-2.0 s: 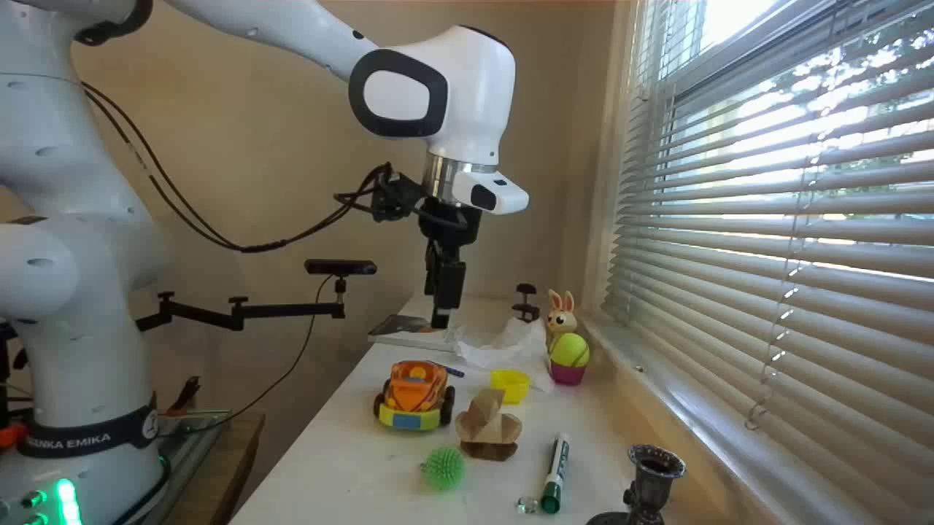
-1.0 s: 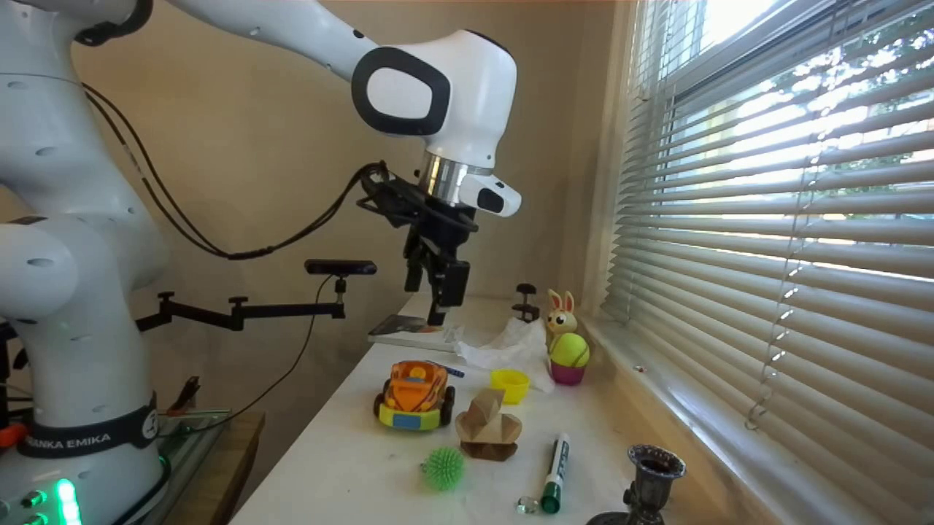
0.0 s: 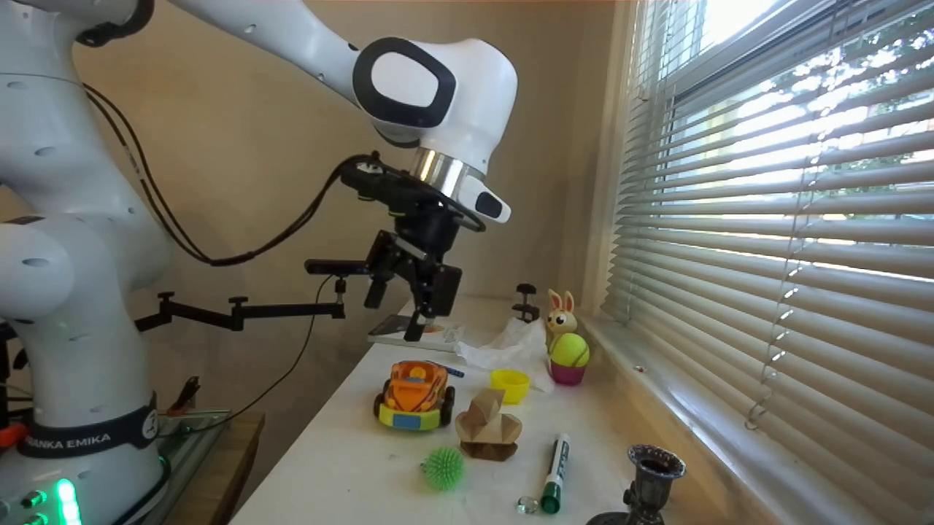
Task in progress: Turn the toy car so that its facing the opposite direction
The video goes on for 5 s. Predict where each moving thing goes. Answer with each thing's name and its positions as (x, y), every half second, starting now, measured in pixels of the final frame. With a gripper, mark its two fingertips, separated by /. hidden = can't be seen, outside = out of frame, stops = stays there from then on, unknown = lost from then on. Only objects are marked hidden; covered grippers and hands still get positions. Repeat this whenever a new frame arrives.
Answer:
gripper: (408, 340)/(371, 310) (429, 355)/(388, 328) (434, 360)/(392, 334) (433, 361)/(391, 334) (438, 358)/(382, 338) (458, 372)/(395, 363) (468, 366)/(407, 362) (450, 362)/(392, 350) (441, 364)/(383, 351) (447, 371)/(389, 360) (446, 377)/(388, 367)

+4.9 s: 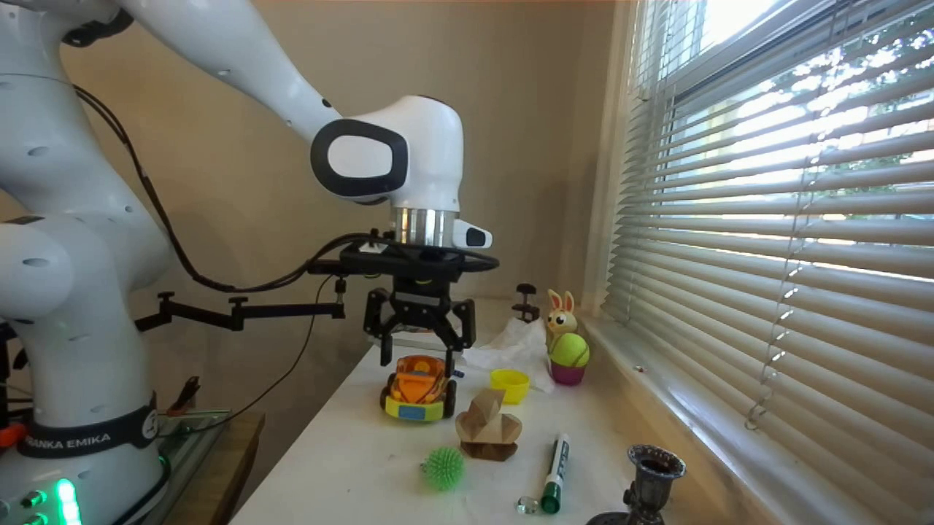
orange and yellow toy car: (419, 389) (419, 389) (419, 389) (421, 386) (425, 362) (426, 351) (426, 343) (430, 337) (440, 335) (449, 333) (450, 331)
gripper: (446, 375)/(388, 365) (446, 383)/(387, 372) (448, 389)/(388, 377) (441, 393)/(397, 384) (445, 370)/(404, 360) (442, 345)/(404, 332) (436, 341)/(399, 326) (451, 340)/(420, 328) (446, 336)/(430, 324) (443, 335)/(432, 324) (439, 330)/(443, 321)

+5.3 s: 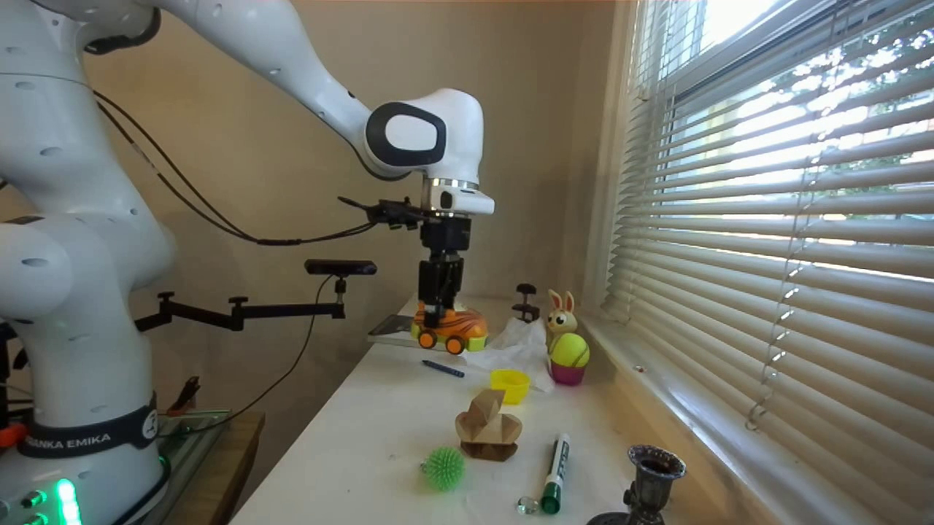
orange and yellow toy car: (448, 330) (449, 332) (451, 332) (443, 333) (435, 334) (432, 338) (424, 349) (421, 358) (420, 367) (418, 376) (418, 377)
gripper: (432, 327)/(446, 320) (430, 327)/(448, 320) (431, 328)/(458, 323) (424, 327)/(459, 326) (413, 328)/(451, 330) (413, 331)/(452, 335) (406, 339)/(445, 344) (400, 349)/(440, 356) (402, 360)/(442, 366) stops

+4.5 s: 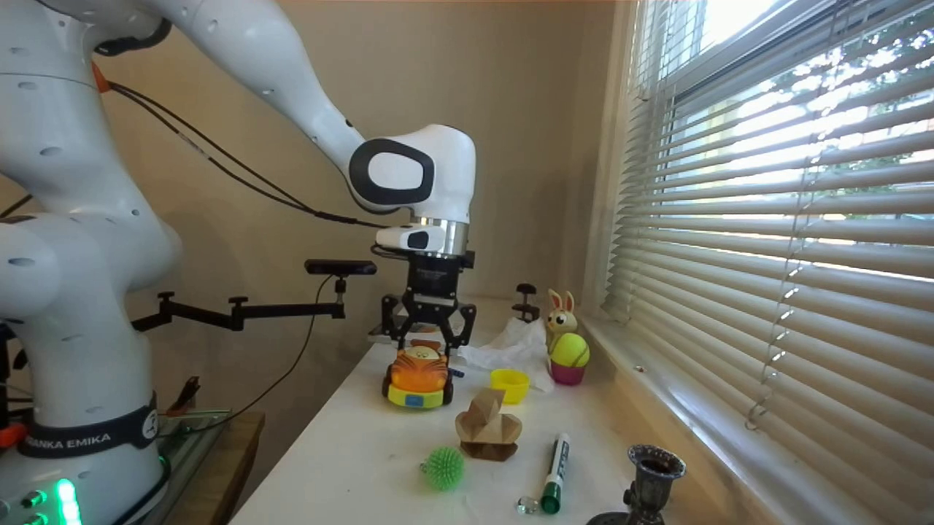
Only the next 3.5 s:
gripper: (402, 365)/(443, 371) (403, 365)/(444, 370) (402, 364)/(446, 370) (397, 357)/(453, 364) (408, 331)/(462, 333) (395, 296)/(447, 302) (366, 279)/(415, 294) (368, 278)/(412, 297)

